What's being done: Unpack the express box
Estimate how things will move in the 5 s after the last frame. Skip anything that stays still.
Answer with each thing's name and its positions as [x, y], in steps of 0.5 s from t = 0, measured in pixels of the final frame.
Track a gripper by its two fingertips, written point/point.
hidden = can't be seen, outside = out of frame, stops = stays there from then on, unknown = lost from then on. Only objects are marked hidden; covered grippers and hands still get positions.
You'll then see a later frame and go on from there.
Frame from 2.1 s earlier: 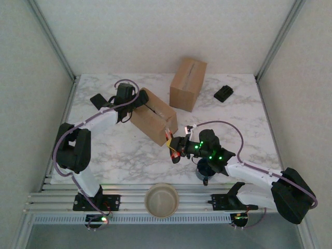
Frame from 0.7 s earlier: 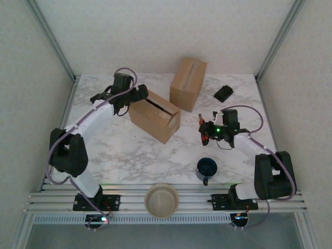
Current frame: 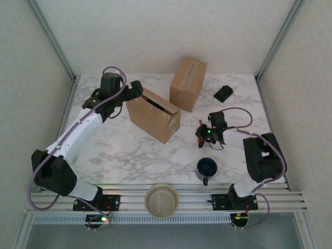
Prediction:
cardboard box with slit top: [155, 116] [155, 116] [155, 115] [155, 114] [157, 112] [159, 112] [153, 115] [149, 115] [148, 115] [148, 119] [149, 119]
red and black utility knife: [201, 134] [197, 136] [194, 136] stops
robot's left gripper: [121, 92]/[138, 86] [113, 109]/[129, 102] [120, 130]/[129, 125] [122, 114]/[131, 108] [122, 111]/[133, 104] [119, 89]/[135, 82] [124, 99]/[142, 94] [130, 109]/[148, 105] [128, 113]/[137, 111] [127, 113]/[127, 113] [133, 114]/[133, 114]
robot's right gripper: [198, 134]/[200, 135] [198, 132]/[212, 141] [171, 89]/[186, 89] [155, 108]/[171, 101] [161, 104]/[175, 97] [168, 99]/[168, 99] [166, 104]/[166, 104] [160, 108]/[160, 108] [159, 108]/[159, 108] [162, 110]/[163, 110] [158, 114]/[168, 114]

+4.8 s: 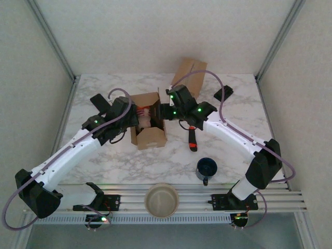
cardboard box with slit top: [148, 121] [150, 117] [153, 113] [155, 110] [155, 112] [152, 111] [150, 109] [152, 111] [152, 109] [150, 109] [148, 107]
plush doll with orange shorts: [145, 118] [148, 116] [151, 113] [153, 111] [151, 114] [151, 115] [152, 112] [153, 115] hidden hidden hidden
robot's left gripper: [131, 115]/[131, 115] [132, 113]/[135, 112] [130, 81]/[148, 84] [123, 97]/[145, 106] [121, 96]/[134, 101] [129, 97]/[129, 97] [135, 99]/[135, 99] stops
robot's right gripper: [158, 112]/[169, 111] [165, 116]/[166, 116] [162, 105]/[162, 105] [165, 103]/[166, 103] [163, 105]/[164, 105] [162, 112]/[169, 108] [167, 124]/[168, 123] [153, 121]/[153, 121] [151, 113]/[151, 113] [139, 112]/[150, 101] [139, 109]/[140, 109]

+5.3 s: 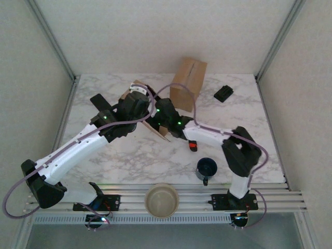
cardboard box with slit top: [149, 108] [142, 99] [132, 86] [138, 75] [136, 74] stops
taped cardboard box: [188, 85] [188, 85] [188, 85] [188, 85] [188, 85] [188, 85] [188, 85] [187, 84] [186, 83] [186, 82] [177, 95]
plush doll with orange shorts: hidden [156, 100] [208, 76] [246, 109] [239, 122] [235, 127] [233, 127] stops
robot's left gripper: [134, 100]/[134, 100] [126, 95]/[126, 95] [111, 86]/[111, 86] [115, 79]/[115, 79] [111, 79]/[115, 74] [105, 75]/[118, 64] [140, 68]/[158, 64] [158, 81]/[173, 79] [167, 77]/[181, 75] [170, 78]/[183, 76] [157, 90]/[172, 88]
robot's right gripper: [145, 113]/[146, 113] [158, 102]/[159, 102] [209, 80]/[210, 80] [246, 114]/[247, 114] [242, 122]/[243, 122] [232, 125]/[244, 123] [218, 92]/[238, 94] [198, 70]/[211, 76] [196, 57]/[208, 62] [195, 62]/[202, 65] [188, 75]/[195, 78]

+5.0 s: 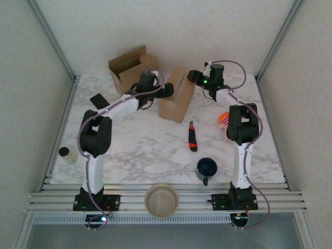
taped cardboard box: [177, 95] [149, 123] [148, 124] [148, 125] [152, 126] stops
red and black utility knife: [192, 136] [192, 136] [192, 136] [192, 136] [192, 136] [192, 136] [192, 136] [192, 136] [192, 136] [192, 136] [197, 130]
robot's left gripper: [156, 91]/[172, 89] [137, 111]/[154, 108] [121, 111]/[139, 106] [105, 132]/[118, 125] [125, 140]/[139, 135] [126, 145]/[141, 139] [119, 137]/[136, 131] [108, 113]/[125, 104] [108, 113]/[125, 105] [110, 112]/[127, 105] [116, 111]/[132, 105]
robot's right gripper: [188, 75]/[194, 78] [157, 98]/[165, 100] [158, 93]/[171, 96] [162, 97]/[176, 101] [147, 98]/[159, 103] [141, 99]/[153, 104] [177, 99]/[196, 99] [192, 142]/[208, 140] [188, 142]/[201, 142] [187, 145]/[197, 144] [192, 144]/[198, 143]

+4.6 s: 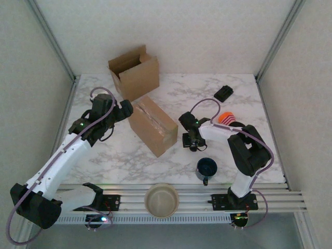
red and black utility knife: [192, 136] [199, 128] [192, 118] [186, 113] [184, 110] [179, 108] [175, 107] [175, 105] [184, 97] [192, 86] [176, 90]
robot's left gripper: [110, 112]/[127, 105] [121, 108]/[138, 103] [167, 97]/[182, 99] [177, 102]/[191, 104] [182, 99]/[186, 99] [179, 96]/[180, 96] [176, 94]/[177, 93] [174, 94]/[175, 94] [161, 92]/[175, 91] [153, 85]/[169, 95] [167, 82]/[177, 97]
robot's right gripper: [188, 144]/[196, 144] [194, 141]/[201, 140] [191, 129]/[197, 126] [185, 126]/[190, 122] [184, 124]/[189, 121] [178, 121]/[190, 113] [163, 126]/[179, 114] [171, 115]/[183, 110] [177, 108]/[178, 107] [194, 94]/[195, 93] [180, 98]/[180, 97]

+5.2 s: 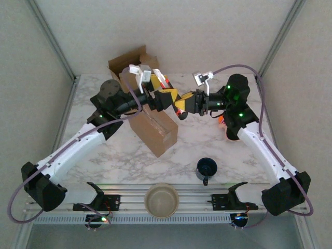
red and black utility knife: [171, 94] [170, 96] [169, 95] [169, 95] [169, 94] [169, 94] [168, 95] [166, 99] [163, 103] [154, 109] [150, 112]
robot's left gripper: [167, 78]/[177, 91] [169, 78]/[173, 83] [170, 82]/[171, 83] [170, 81]/[170, 82] [170, 80]/[171, 81] [170, 80]/[171, 81] [170, 80]/[170, 81] [124, 71]/[136, 69] [111, 115]/[124, 105] [120, 115]/[130, 106] [122, 116]/[132, 108]
robot's right gripper: [176, 104]/[176, 103] [175, 105]/[174, 104] [174, 105]/[174, 104] [171, 103]/[169, 97] [166, 98]/[165, 94] [165, 97]/[164, 94] [164, 96]/[164, 94] [170, 82]/[173, 81] [158, 105]/[160, 104] [149, 110]/[151, 108] [147, 113]/[150, 111]

